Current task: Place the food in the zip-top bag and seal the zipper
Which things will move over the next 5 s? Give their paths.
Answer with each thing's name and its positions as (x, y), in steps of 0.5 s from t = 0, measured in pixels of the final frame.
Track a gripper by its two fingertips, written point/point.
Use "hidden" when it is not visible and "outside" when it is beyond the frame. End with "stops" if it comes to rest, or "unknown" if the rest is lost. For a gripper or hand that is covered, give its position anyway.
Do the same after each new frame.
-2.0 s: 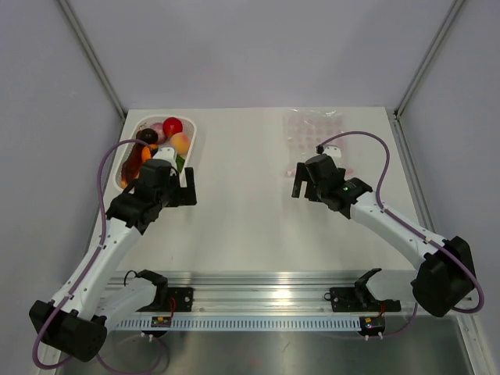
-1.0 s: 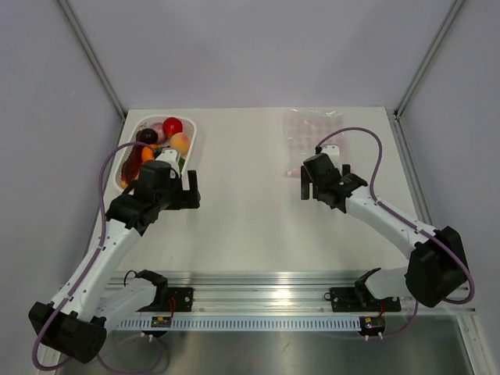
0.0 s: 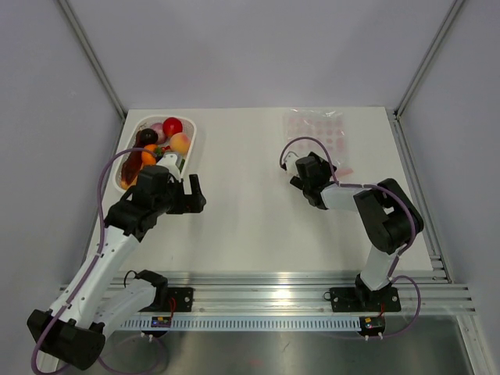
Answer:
clear zip-top bag with pink dots: (316, 143) (316, 141) (314, 142) (306, 155) (303, 159) (309, 158) (309, 158) (311, 154) (310, 152) (299, 156) (290, 174)
robot's left gripper: (178, 201)/(205, 200) (179, 203)/(205, 202) (181, 202)/(207, 202) (198, 184)/(222, 185) (231, 177)/(251, 179) (218, 189)/(240, 192) (213, 198)/(236, 200) (212, 200)/(235, 202) (212, 202)/(235, 205) (222, 190)/(245, 192) (242, 182)/(260, 181)
robot's right gripper: (317, 181)/(330, 164) (322, 170)/(328, 163) (326, 151)/(326, 151) (300, 145)/(300, 145) (292, 161)/(292, 161) (303, 182)/(317, 176) (295, 189)/(306, 177) (295, 181)/(303, 171) (299, 171)/(299, 171) (285, 161)/(285, 161) (275, 176)/(275, 176)

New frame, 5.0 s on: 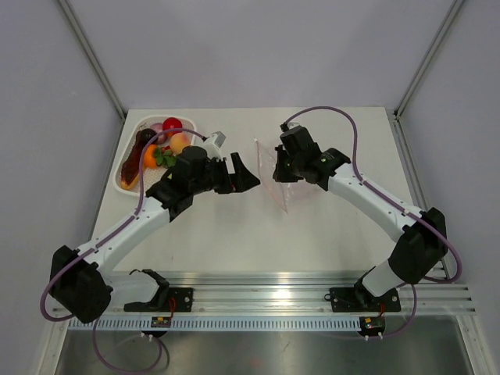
clear zip-top bag with pink dots: (290, 173) (288, 182) (289, 170) (284, 188) (284, 193) (284, 193) (283, 192) (282, 193) (282, 196) (284, 197) (285, 199)
robot's left gripper: (241, 182)/(259, 181) (260, 186)/(267, 185) (261, 167)/(261, 167) (256, 189)/(256, 189) (259, 193)/(259, 193) (240, 184)/(256, 185) (152, 159)/(173, 150) (121, 156)/(142, 153) (121, 165)/(142, 163) (120, 172)/(137, 169) (122, 173)/(138, 170)
robot's right gripper: (275, 176)/(275, 176) (272, 178)/(272, 178) (300, 157)/(300, 157) (299, 182)/(299, 182) (288, 183)/(290, 183) (285, 181)/(285, 181) (277, 180)/(277, 180) (274, 181)/(274, 181) (272, 185)/(272, 185) stops

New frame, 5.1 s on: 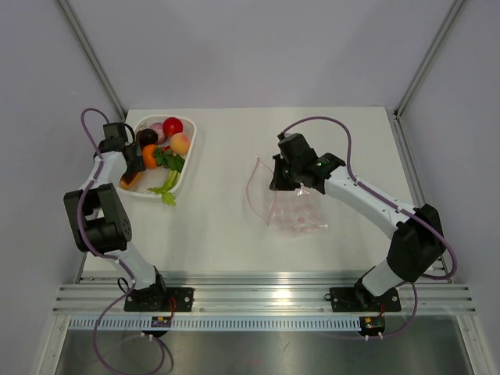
white plastic basket: (155, 155) (155, 155) (160, 157) (176, 161) stops
dark red meat slab with orange rind: (133, 160) (136, 160) (142, 163) (155, 170) (156, 170) (158, 170) (152, 163) (156, 150) (170, 166) (173, 171) (173, 171)
peach: (180, 143) (180, 143) (184, 143) hidden (192, 141) stops
red apple: (173, 127) (173, 127) (173, 127) hidden (174, 131) (174, 131) (174, 132) (172, 137) stops
purple onion: (158, 133) (158, 133) (158, 134) hidden (160, 142) (160, 142) (159, 143) hidden hidden hidden hidden
dark round fruit: (148, 137) (149, 137) hidden hidden hidden (159, 152) (161, 157) hidden hidden hidden (157, 165)
orange persimmon: (152, 155) (152, 155) hidden (170, 166) (170, 166) (171, 166) (169, 173) (168, 179) (164, 181) stops
green celery stalk: (171, 179) (171, 179) (179, 180) (200, 177) stops
small red berries with leaves: (164, 155) (164, 155) hidden (180, 159) (180, 159) (180, 159) (178, 160) stops
robot's left gripper: (121, 173)/(138, 170) (138, 168)/(154, 164) (188, 180)/(201, 179) (206, 161)/(219, 161) (148, 179)/(168, 172) (152, 190)/(165, 186) (154, 180)/(154, 179) (152, 169)/(153, 168) (168, 187)/(182, 180) (153, 153)/(168, 144) (156, 163)/(167, 156)

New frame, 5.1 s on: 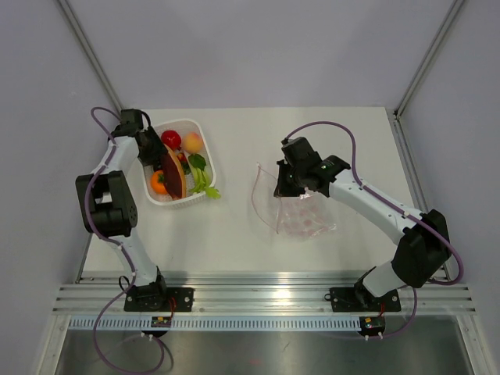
clear zip-top bag with pink dots: (291, 204) (292, 204) (292, 205) (291, 206) (290, 206) (290, 207) (290, 207) (290, 207) (291, 208) (289, 207) (274, 199)
dark red meat slab with orange rind: (173, 171) (173, 171) (173, 170) (171, 161) (171, 145) (179, 161) (183, 169) (183, 169) (182, 168) (175, 162) (171, 151)
robot's left gripper: (156, 161)/(167, 154) (154, 169)/(170, 159) (163, 186)/(175, 179) (170, 172)/(170, 171) (170, 158)/(171, 158) (181, 170)/(181, 169) (169, 170)/(181, 158) (158, 159)/(168, 148) (163, 156)/(168, 151) (160, 142)/(160, 142) (158, 124)/(158, 123)
robot's right gripper: (276, 194)/(276, 194) (276, 195)/(276, 195) (275, 196)/(275, 196) (274, 198)/(274, 198) (272, 199)/(272, 199) (272, 199)/(272, 199) (272, 199)/(272, 199) (273, 199)/(273, 199) (273, 200)/(273, 200) (273, 200)/(273, 200) (258, 187)/(258, 187)

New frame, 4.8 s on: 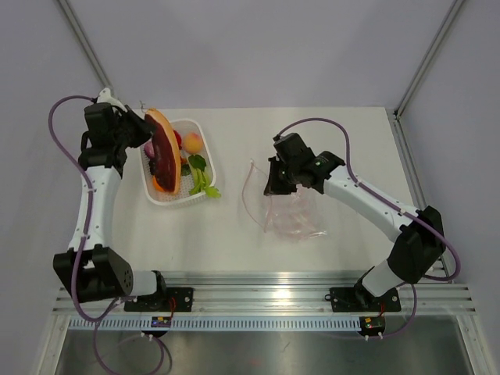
clear zip-top bag with pink dots: (282, 203) (262, 194) (255, 191) (253, 194) (253, 194) (245, 190) (247, 191) (247, 193) (257, 201) (265, 206) (267, 207)
dark red meat slab with orange rind: (164, 151) (183, 152) (198, 154) (204, 153) (208, 162) (211, 168) (243, 193) (251, 198) (264, 206) (274, 211) (276, 212)
robot's left gripper: (155, 127)/(155, 127) (169, 129)/(170, 129) (182, 132)/(182, 132) (187, 134)/(187, 133) (200, 145)/(200, 145) (199, 152)/(199, 152) (187, 163)/(208, 151) (178, 158)/(195, 150) (163, 155)/(184, 145) (173, 160)/(198, 154) (177, 147)/(200, 140)
robot's right gripper: (266, 193)/(266, 193) (248, 179)/(248, 179) (240, 174)/(240, 174) (235, 177)/(235, 177) (230, 174)/(230, 174) (224, 163)/(224, 163) (226, 163)/(226, 163) (228, 165)/(228, 165) (244, 178)/(244, 178) (255, 182)/(255, 182) (256, 183)/(256, 183)

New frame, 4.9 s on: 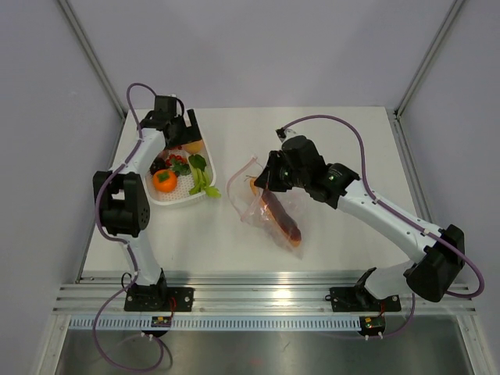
peach: (192, 142) (192, 142) (191, 140) (189, 139) (226, 167) (255, 202) (276, 222) (283, 228) stops
robot's left gripper: (176, 146)/(199, 139) (179, 147)/(201, 140) (184, 146)/(200, 141) (175, 137)/(193, 132) (221, 167)/(237, 169) (229, 191)/(250, 193) (203, 164)/(227, 163) (187, 156)/(204, 152) (175, 144)/(190, 138) (179, 151)/(193, 144) (184, 152)/(196, 145)

